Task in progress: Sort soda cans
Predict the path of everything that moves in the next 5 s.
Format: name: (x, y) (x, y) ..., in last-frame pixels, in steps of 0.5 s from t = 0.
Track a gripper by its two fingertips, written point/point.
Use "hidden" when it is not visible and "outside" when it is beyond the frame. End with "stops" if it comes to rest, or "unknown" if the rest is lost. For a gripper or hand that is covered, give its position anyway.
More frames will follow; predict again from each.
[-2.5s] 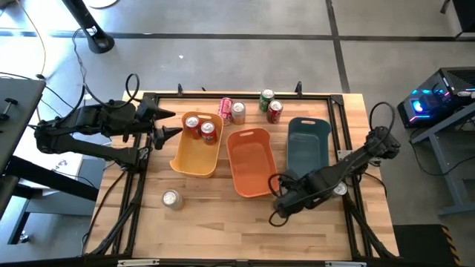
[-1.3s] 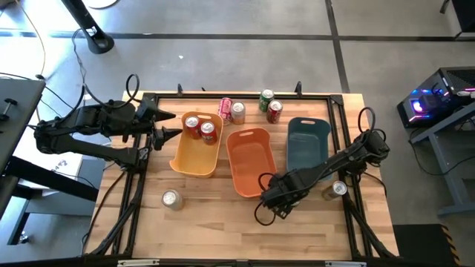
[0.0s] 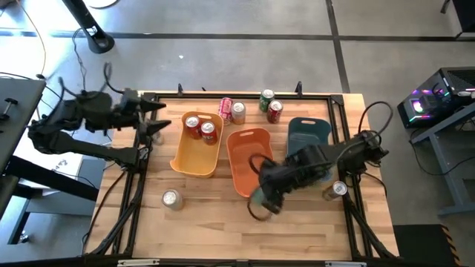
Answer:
green soda can: (261, 195) (213, 152) (208, 143) (217, 146) (220, 148) (221, 150) (222, 150) (222, 151) (221, 155) (219, 161) (217, 168)
red cola can: (194, 127) (194, 127) (195, 129) (197, 134) stops
yellow plastic bin: (197, 145) (197, 145) (203, 145) (211, 146) stops
orange plastic bin: (253, 162) (253, 162) (256, 162) (261, 160) (266, 159) stops
robot's left gripper: (167, 106)/(172, 121) (156, 109)/(162, 125) (155, 122)/(164, 135) (182, 138)/(194, 144) (203, 144)/(214, 153) (209, 145)/(211, 147) (213, 149)/(213, 149) (213, 147)/(213, 147) (216, 146)/(216, 146) (215, 145)/(215, 145) (210, 161)/(210, 161)
robot's right gripper: (268, 196)/(275, 183) (211, 153)/(219, 142) (210, 147)/(217, 139) (224, 148)/(227, 136) (224, 148)/(227, 137) (225, 151)/(229, 140) (225, 152)/(229, 141) (223, 150)/(228, 139) (221, 152)/(228, 139) (222, 155)/(228, 139) (226, 143)/(232, 124)

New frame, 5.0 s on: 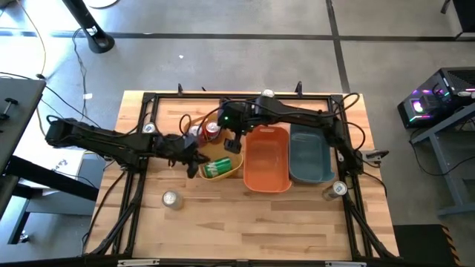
green soda can: (217, 168) (218, 168) (217, 168) (216, 164) (211, 157) (202, 144) (199, 139) (198, 139) (198, 140) (198, 140) (203, 132)
robot's left gripper: (210, 161)/(210, 161) (215, 161)/(216, 170) (216, 162)/(219, 176) (212, 161)/(216, 172) (213, 155)/(216, 168) (200, 143)/(204, 155) (197, 137)/(200, 151) (198, 133)/(201, 148) (204, 135)/(205, 150) (202, 134)/(203, 150) (190, 127)/(194, 147)
robot's right gripper: (226, 143)/(232, 124) (231, 145)/(237, 126) (234, 144)/(241, 125) (234, 144)/(242, 125) (234, 143)/(241, 124) (224, 135)/(234, 117) (220, 137)/(230, 119) (206, 149)/(209, 128) (204, 150)/(207, 129) (203, 145)/(207, 130) (212, 134)/(216, 119)

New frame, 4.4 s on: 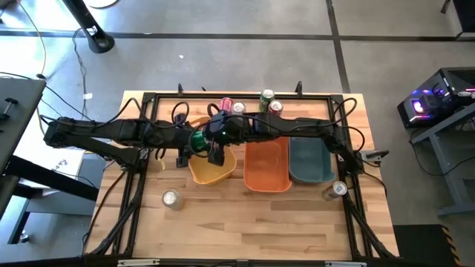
green soda can: (198, 140) (202, 135) (206, 125) (192, 125) (181, 126) (183, 128) (196, 150) (193, 152) (194, 152) stops
robot's left gripper: (202, 134)/(204, 150) (193, 132)/(196, 150) (178, 122)/(183, 136) (182, 119)/(181, 130) (185, 123)/(181, 133) (187, 125)/(185, 135) (193, 147)/(198, 156) (190, 147)/(195, 159) (188, 148)/(192, 160) (187, 147)/(193, 163) (190, 135)/(197, 151)
robot's right gripper: (203, 145)/(207, 130) (209, 141)/(212, 126) (210, 131)/(215, 116) (193, 133)/(197, 118) (190, 136)/(193, 121) (198, 135)/(203, 115) (223, 115)/(232, 97) (224, 120)/(233, 102) (224, 121)/(233, 102) (225, 122)/(234, 103) (237, 112)/(247, 94)

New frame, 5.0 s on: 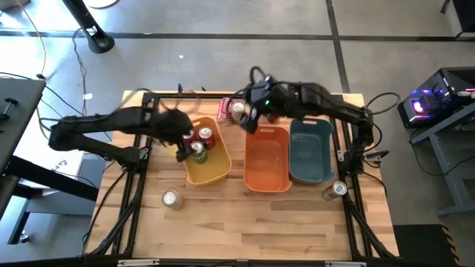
green soda can: hidden hidden hidden (266, 101) (265, 102) (258, 85) (224, 125) (211, 146) (211, 151) stops
robot's left gripper: (190, 135)/(197, 151) (193, 120)/(199, 133) (193, 124)/(200, 136) (195, 124)/(203, 135) (196, 123)/(204, 134) (180, 116)/(189, 128) (176, 117)/(186, 131) (176, 116)/(186, 130) stops
robot's right gripper: (237, 112)/(247, 94) (262, 87)/(276, 77) (260, 93)/(273, 86) (261, 105)/(273, 97) (259, 102)/(269, 96) (253, 88)/(263, 80) (218, 130)/(224, 118) (211, 153)/(217, 141) (210, 151)/(216, 140) (208, 152)/(214, 136) (216, 125)/(225, 109)

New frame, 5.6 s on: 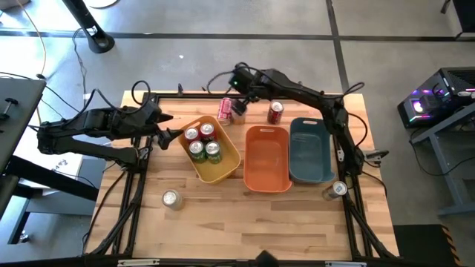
red cola can: (275, 112) (275, 112) (275, 112) (275, 113) (270, 112) (254, 114) (242, 135) (230, 156) (225, 162) (215, 168) (215, 168)
robot's left gripper: (173, 118)/(183, 131) (174, 118)/(184, 131) (174, 118)/(184, 130) (174, 120)/(184, 132) (174, 120)/(184, 132) (173, 119)/(183, 132) (173, 118)/(183, 131) (173, 119)/(183, 131) (173, 119)/(183, 131) (172, 120)/(182, 132) (193, 146)/(196, 160)
robot's right gripper: (238, 103)/(250, 91) (267, 105)/(280, 95) (266, 111)/(280, 102) (268, 116)/(281, 107) (271, 113)/(281, 104) (238, 125)/(247, 114) (224, 160)/(230, 147) (228, 165)/(233, 152) (226, 168)/(233, 151) (222, 145)/(229, 125) (227, 144)/(233, 125)

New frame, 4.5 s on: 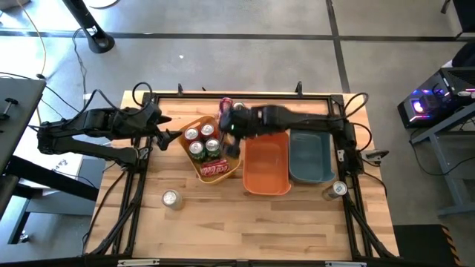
red cola can: (215, 168) (215, 168) (215, 168) (215, 168) (215, 168) (215, 168) (216, 167) (219, 165) (222, 163) stops
robot's left gripper: (172, 120)/(182, 132) (193, 146)/(196, 160) (208, 159)/(210, 174) (209, 159)/(211, 174) (209, 161)/(212, 176) (210, 158)/(218, 170) (209, 162)/(218, 173) (210, 161)/(217, 171) (217, 163)/(217, 163) (209, 162)/(210, 166) (211, 159)/(218, 170)
robot's right gripper: (222, 145)/(229, 125) (227, 144)/(233, 125) (244, 133)/(250, 114) (251, 119)/(261, 99) (251, 119)/(260, 99) (250, 118)/(259, 98) (250, 113)/(259, 94) (249, 115)/(258, 96) stops

